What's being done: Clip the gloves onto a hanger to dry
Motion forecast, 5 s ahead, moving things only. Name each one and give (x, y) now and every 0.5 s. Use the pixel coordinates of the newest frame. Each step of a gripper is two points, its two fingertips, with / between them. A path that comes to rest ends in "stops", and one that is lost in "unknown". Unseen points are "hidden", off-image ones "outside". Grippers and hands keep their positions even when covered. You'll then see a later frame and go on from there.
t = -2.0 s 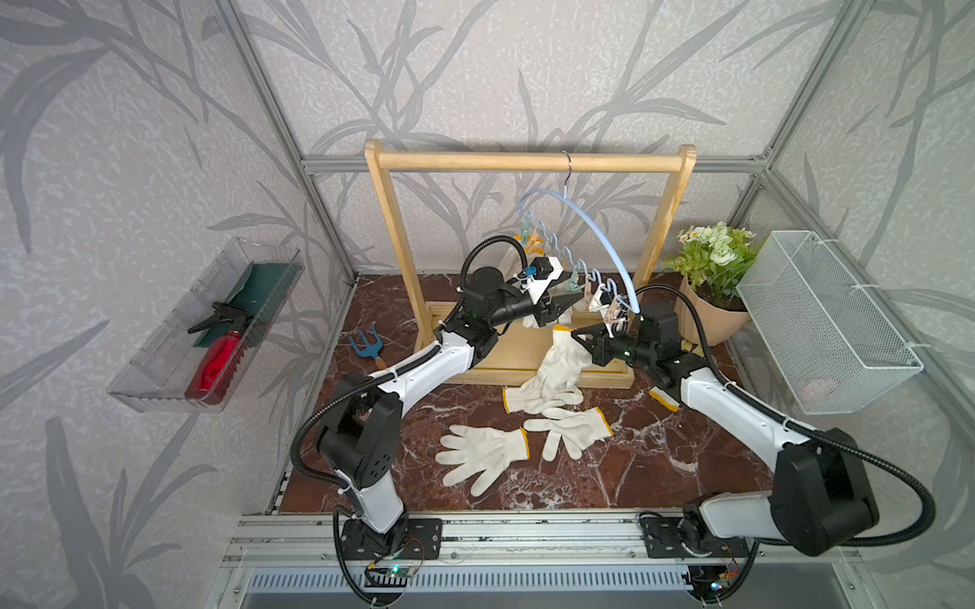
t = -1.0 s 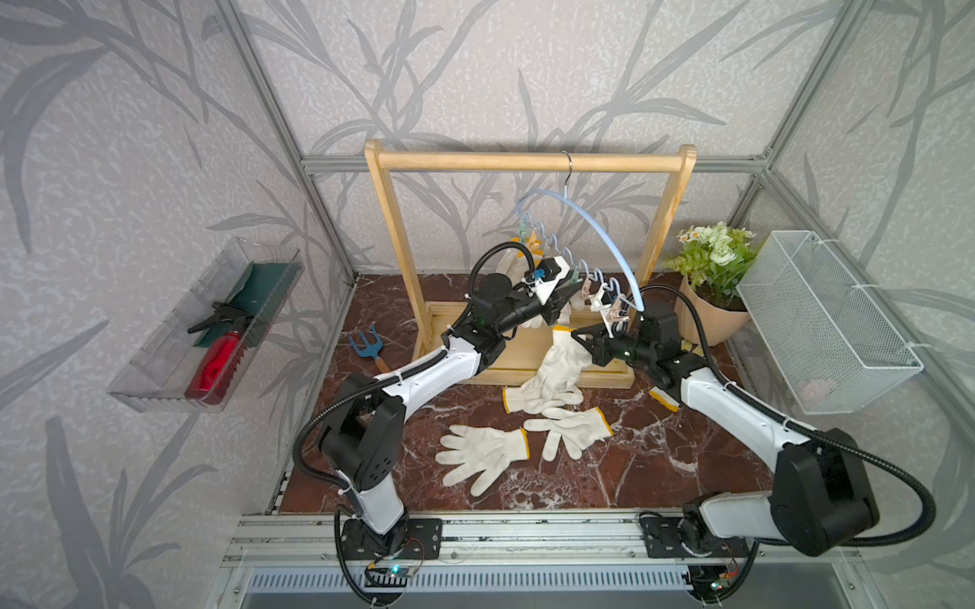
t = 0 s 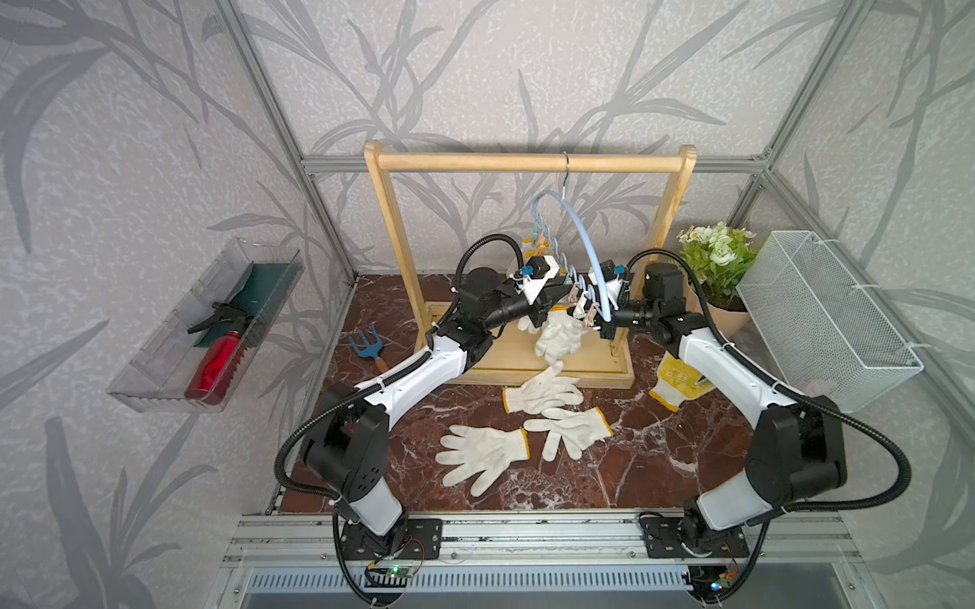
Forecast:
white glove with yellow cuff: (559, 335) (554, 333) (554, 329) (556, 326) (551, 324) (551, 322) (557, 319) stops
robot's left gripper: (570, 282)/(574, 287) (568, 282)/(570, 287) (569, 284)/(571, 288) (567, 283)/(569, 288) (565, 282)/(567, 287) (566, 281)/(568, 285) (565, 278)/(568, 285) (547, 285)/(559, 301) (515, 317)/(530, 331) (494, 357)/(511, 365) (486, 358)/(504, 364)
robot's right gripper: (567, 311)/(568, 310) (565, 308)/(565, 307) (565, 303)/(565, 302) (565, 301)/(565, 300) (570, 296)/(570, 294) (568, 296)/(568, 295) (567, 296)/(567, 295) (568, 314)/(574, 300) (579, 351)/(592, 341) (556, 389)/(568, 381) (517, 413)/(529, 402)

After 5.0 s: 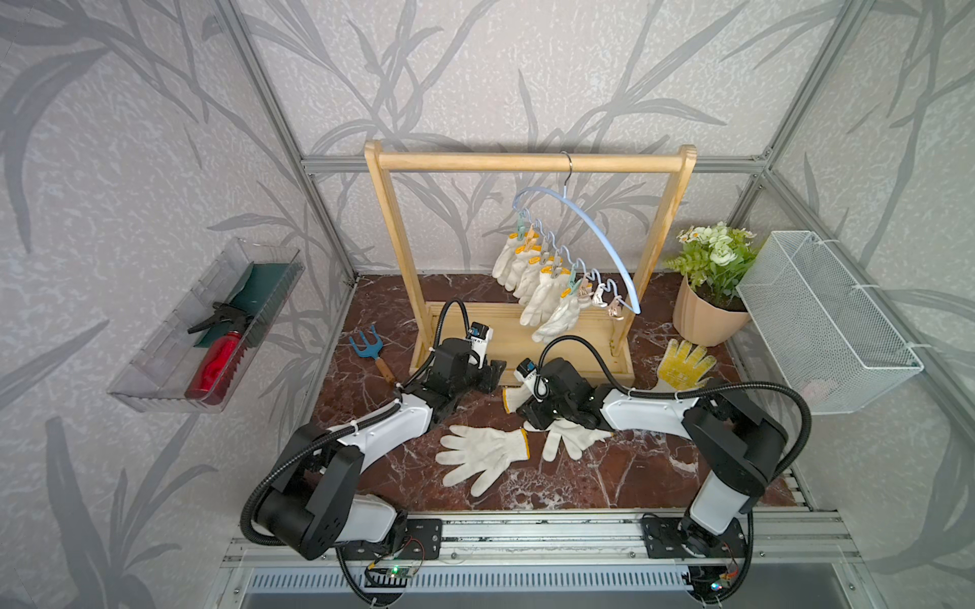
robot's left gripper: (486, 358)/(504, 364) (468, 360)/(487, 364) (470, 359)/(489, 364) (505, 370)/(516, 385) (522, 389)/(529, 407) (529, 381)/(531, 386) (531, 370)/(531, 371) (533, 380)/(533, 381) (534, 382)/(534, 383) (535, 383)/(535, 384) (545, 334)/(552, 347)
robot's right gripper: (517, 413)/(529, 402) (503, 415)/(514, 403) (512, 410)/(513, 408) (533, 394)/(534, 392) (539, 394)/(540, 393) (540, 393)/(540, 391) (544, 399)/(550, 383) (544, 386)/(552, 369) (541, 390)/(543, 383) (549, 380)/(549, 378) (567, 373)/(568, 371)

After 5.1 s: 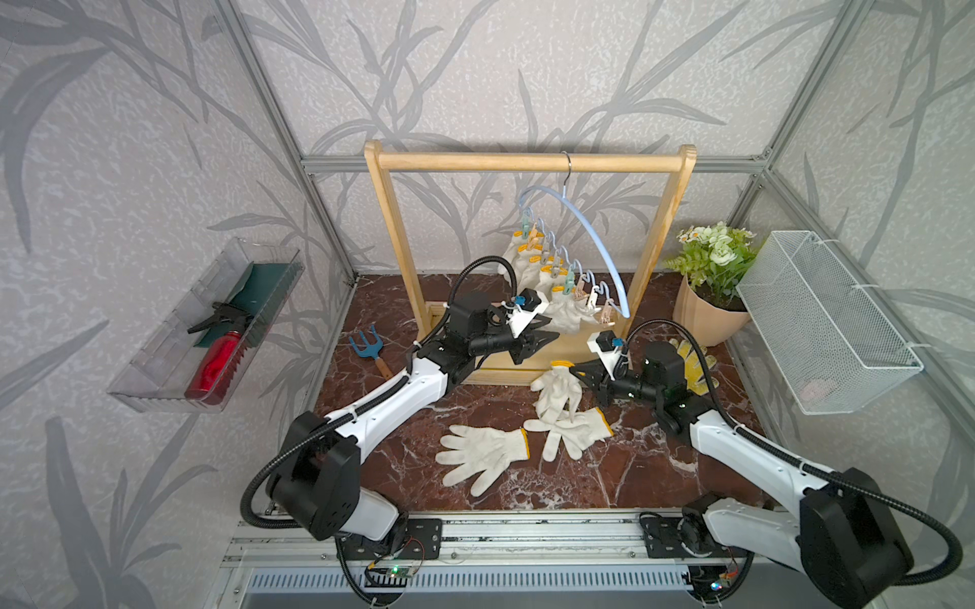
white glove with yellow cuff: (564, 311) (564, 312) (562, 313) (558, 315) (552, 311) (549, 313) stops
white glove with yellow cuff: (556, 388) (559, 378) (559, 378) (559, 379) (561, 381) (562, 381) (565, 356) (563, 344) (561, 333) stops
robot's left gripper: (549, 321)/(557, 334) (567, 298)/(574, 313) (574, 287)/(581, 303) (587, 282)/(596, 301) (592, 275)/(603, 292) (593, 278)/(597, 285) (588, 284)/(592, 290) (581, 290)/(584, 296) stops
robot's right gripper: (571, 369)/(571, 368) (575, 356)/(576, 355) (575, 358)/(576, 356) (576, 359)/(577, 358) (579, 361)/(580, 360) (580, 360)/(581, 359) (580, 330)/(581, 328) (575, 319)/(575, 318) (574, 314)/(575, 312) stops

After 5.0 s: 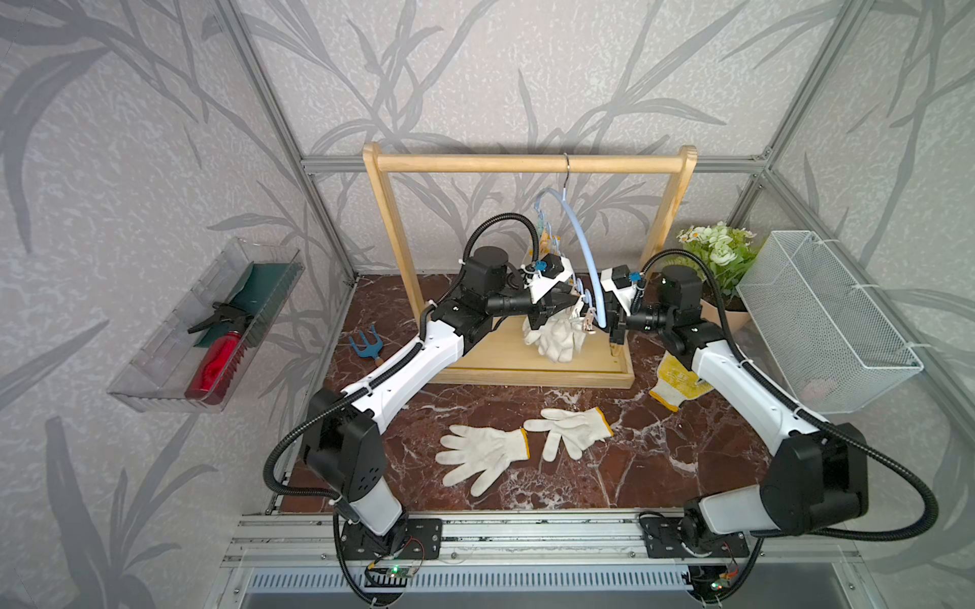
white glove with yellow cuff: (561, 333) (558, 332) (561, 333) (558, 335) (554, 337) (551, 333) (538, 328) stops
white glove with yellow cuff: (571, 429) (571, 429) (571, 429) (571, 429) (571, 429) (567, 427) (547, 413) (533, 407) (529, 404) (527, 404) (526, 397)
light blue clip hanger: (570, 250) (570, 249) (567, 249) (562, 250) (555, 249) stops
robot's left gripper: (580, 295)/(582, 301) (579, 293)/(582, 303) (571, 305)/(578, 324) (549, 301)/(559, 321) (504, 314)/(522, 331) (497, 327)/(515, 342) (511, 352)/(523, 370) (518, 358)/(527, 379) (526, 365)/(530, 386) (528, 376)/(529, 383) (528, 366)/(529, 366)
robot's right gripper: (573, 312)/(573, 310) (573, 310)/(573, 309) (571, 320)/(576, 306) (595, 343)/(612, 334) (600, 400)/(619, 398) (600, 427)/(612, 427) (576, 408)/(577, 407) (551, 388)/(551, 387) (542, 388)/(542, 387) (540, 386)/(540, 384) (537, 386)/(543, 366)

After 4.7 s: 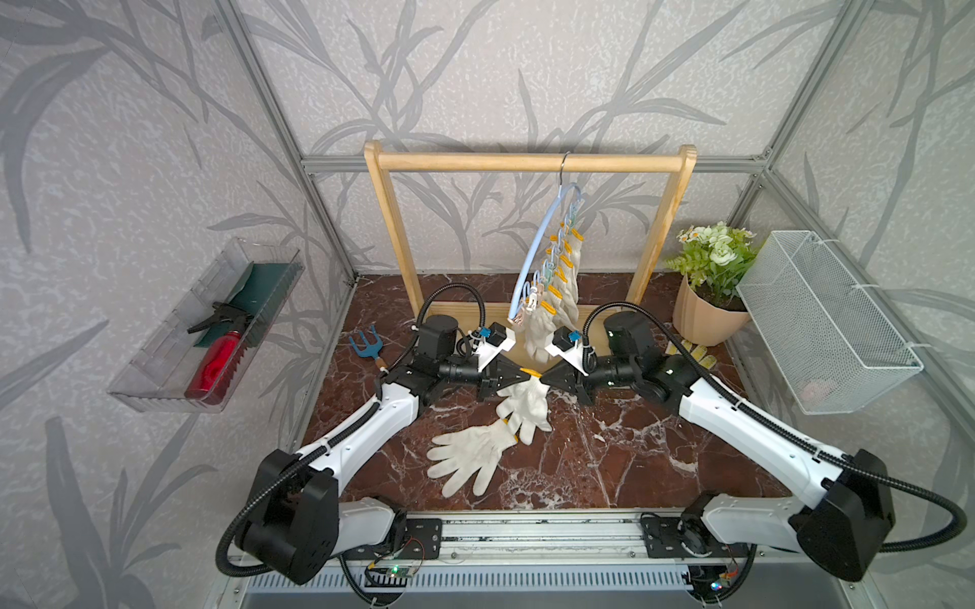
white glove with yellow cuff: (542, 320) (545, 319) (548, 318) (550, 319) (551, 322) (553, 324) (555, 325) stops
white glove with yellow cuff: (536, 332) (538, 331) (543, 329) (548, 330) (551, 333) (556, 334) (561, 335) stops
white glove with yellow cuff: (526, 405) (527, 391) (528, 383) (531, 382) (544, 377) (556, 369) (567, 360) (578, 350) (583, 342) stops
robot's left gripper: (529, 375)/(529, 376) (529, 362)/(529, 363) (529, 358)/(529, 359) (529, 357)/(529, 358) (526, 338)/(531, 353) (527, 313)/(531, 327) (539, 320)/(541, 334) (551, 314)/(554, 331) (559, 295)/(565, 315) (565, 296)/(571, 316) (567, 298)/(573, 318)
robot's right gripper: (541, 381)/(541, 379) (533, 386)/(540, 365) (535, 369)/(538, 361) (538, 359)/(538, 358) (548, 357)/(549, 356) (550, 360)/(551, 358) (559, 352)/(560, 350) (588, 331)/(589, 329) (590, 325)/(592, 324) (586, 309)/(587, 307) (582, 311)/(583, 309)

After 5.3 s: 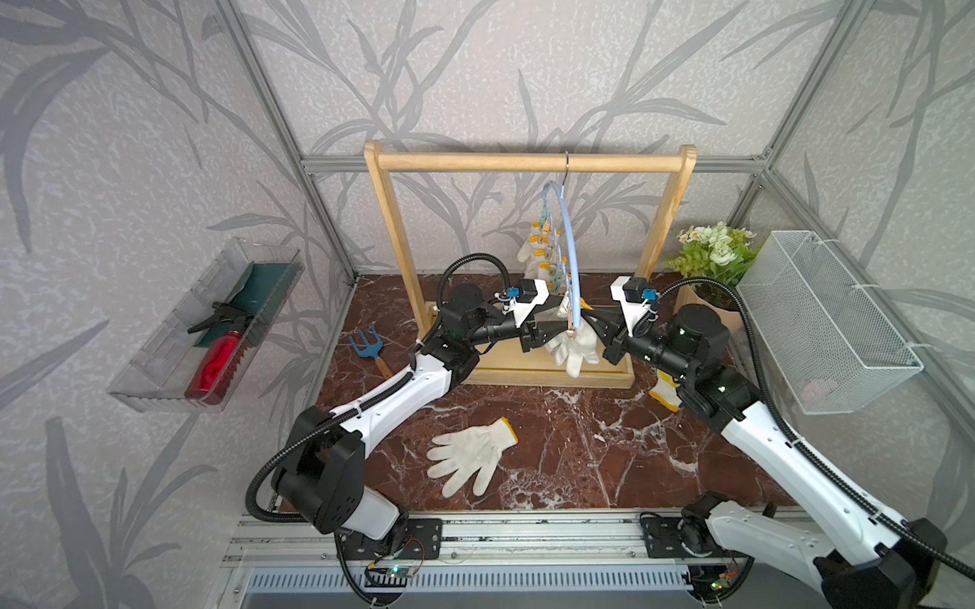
white glove with yellow cuff: (576, 340) (576, 341) (576, 343) (574, 349) (573, 359) (573, 349) (573, 349) (573, 349) (571, 349) (567, 355) (550, 367)
robot's right gripper: (581, 311)/(582, 310) (580, 312)/(581, 310) (580, 312)/(581, 310) (577, 318)/(579, 316) (572, 330)/(574, 329) (574, 314)/(575, 313) (574, 315)/(575, 313) (574, 314)/(575, 313) (574, 314)/(575, 313) (570, 322)/(572, 320) (557, 342)/(557, 340)

